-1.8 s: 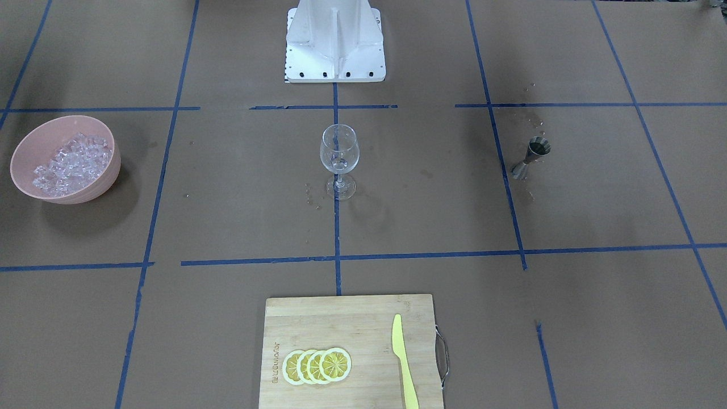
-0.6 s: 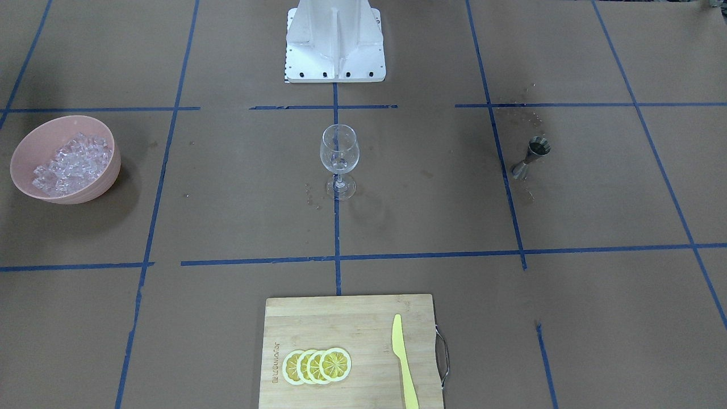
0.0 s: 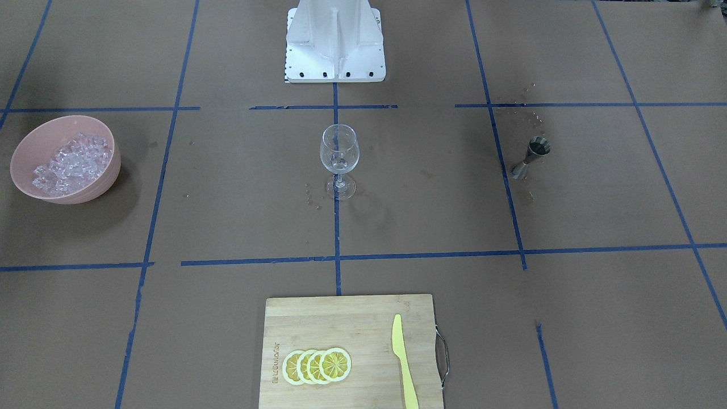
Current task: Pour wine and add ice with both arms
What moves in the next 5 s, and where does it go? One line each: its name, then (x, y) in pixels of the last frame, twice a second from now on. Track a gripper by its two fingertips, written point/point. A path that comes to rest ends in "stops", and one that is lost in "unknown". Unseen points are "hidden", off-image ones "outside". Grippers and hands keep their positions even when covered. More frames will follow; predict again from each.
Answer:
robot's left gripper: outside outside/(697, 140) (623, 164)/(575, 150) (582, 155)/(537, 147) (569, 153)/(527, 150) (558, 158)/(519, 156) (545, 165)/(516, 163) (540, 168)/(521, 167) (538, 169)/(523, 168) (536, 169)/(527, 168) (537, 165)/(528, 164)

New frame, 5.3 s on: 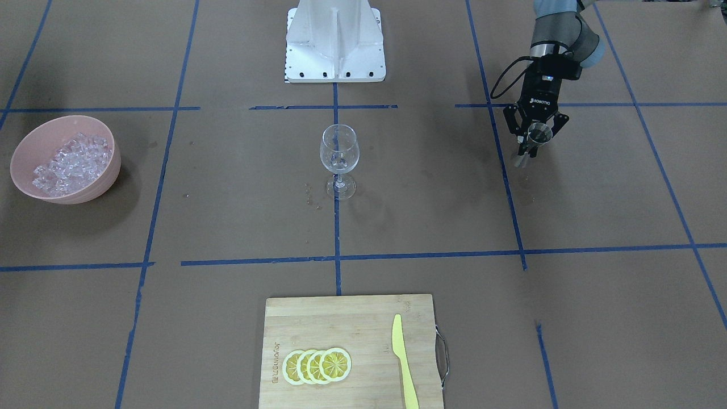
steel jigger: (533, 145) (524, 129) (485, 137) (440, 143) (393, 147) (381, 144) (378, 139) (378, 134) (379, 131) (380, 127) (380, 123)
robot's left gripper: (531, 157)/(522, 156) (522, 144)/(512, 140) (488, 154)/(478, 150) (429, 165)/(419, 162) (394, 167)/(384, 164) (385, 159)/(376, 158) (385, 151)/(378, 152) (382, 145)/(378, 146) (384, 142)/(381, 145) (384, 138)/(382, 142) (384, 134)/(384, 139)

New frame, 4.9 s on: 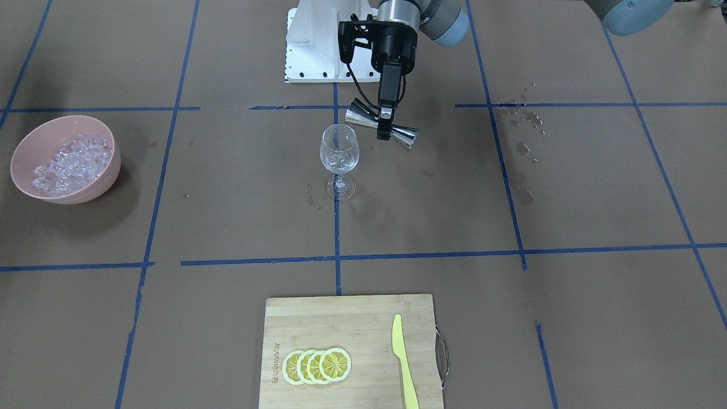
steel jigger: (381, 124) (379, 119) (379, 116) (385, 118) (418, 116) (467, 114) (515, 111) (530, 133) (537, 158) (541, 165) (541, 168)
robot's left gripper: (385, 135)/(384, 139) (383, 130)/(383, 135) (382, 124)/(381, 129) (390, 124)/(384, 129) (405, 135)/(396, 135) (464, 128)/(453, 125) (519, 125)/(508, 121) (527, 150)/(517, 147) (538, 174)/(528, 172) (543, 182)/(534, 180) (537, 182)/(528, 180)

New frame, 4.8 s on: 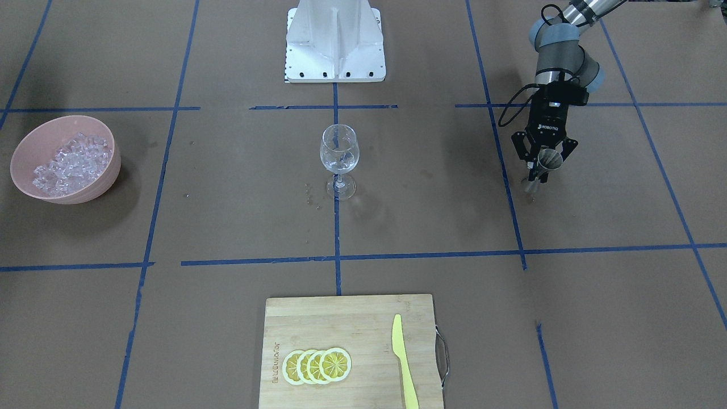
steel jigger: (543, 169) (538, 167) (532, 164) (528, 161) stops
robot's left gripper: (542, 183)/(532, 181) (530, 179)/(521, 177) (526, 177)/(517, 175) (529, 175)/(519, 173) (526, 171)/(513, 169) (537, 168)/(507, 163) (560, 156)/(520, 150) (573, 140)/(530, 133) (589, 169)/(541, 157) (684, 216)/(623, 201) outside

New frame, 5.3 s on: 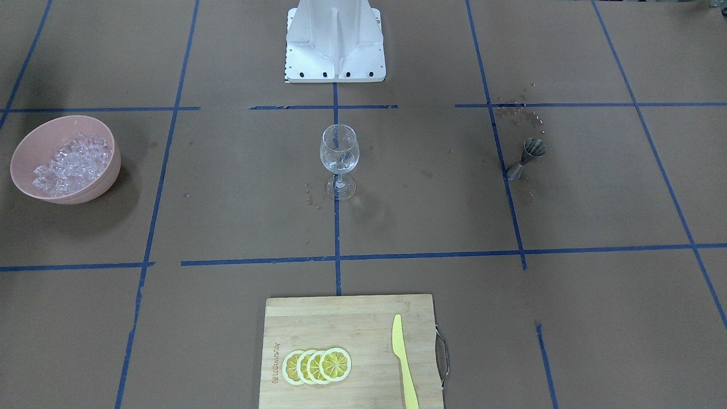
clear ice cube: (73, 162) (73, 162) (73, 162) (73, 162) (73, 162) (73, 162) (79, 161) (97, 157) (114, 153) (152, 143) (236, 123)
robot's right gripper: outside outside outside outside (56, 151)/(13, 157) (76, 156)/(39, 160) (85, 159)/(52, 162) (78, 161)/(68, 162) (96, 155)/(86, 156) (156, 147)/(145, 150) (245, 119)/(234, 122)

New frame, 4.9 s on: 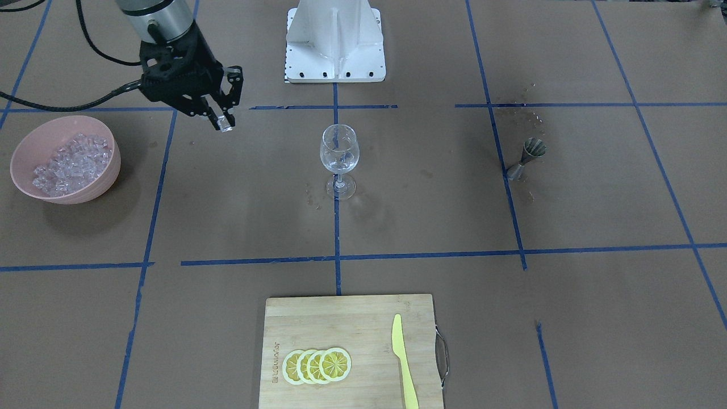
clear ice cube: (225, 124) (286, 119) (318, 118) (329, 119) (337, 132) (340, 158) stops
robot's right gripper: (232, 124)/(221, 127) (295, 116)/(283, 118) (329, 122)/(318, 124) (337, 125)/(326, 127) (342, 125)/(330, 128) (355, 119)/(315, 128) (321, 130)/(272, 140) (159, 169)/(103, 184) outside outside outside

